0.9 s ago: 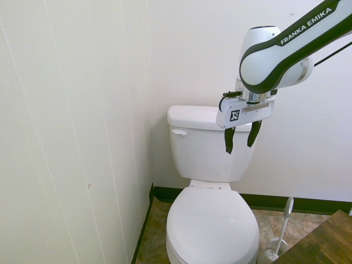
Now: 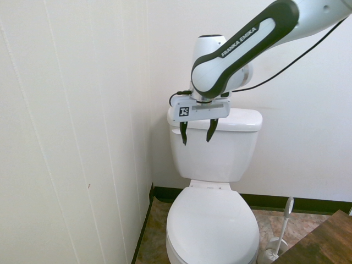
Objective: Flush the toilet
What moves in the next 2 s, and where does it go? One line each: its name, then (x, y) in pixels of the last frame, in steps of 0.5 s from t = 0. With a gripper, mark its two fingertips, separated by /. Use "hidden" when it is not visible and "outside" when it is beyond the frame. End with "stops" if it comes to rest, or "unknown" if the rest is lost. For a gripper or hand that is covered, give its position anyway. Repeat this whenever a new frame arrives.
robot gripper: (185, 145)/(208, 142) (169, 134)/(191, 132) (170, 128)/(189, 126) (173, 128)/(185, 127) (175, 128)/(180, 128)

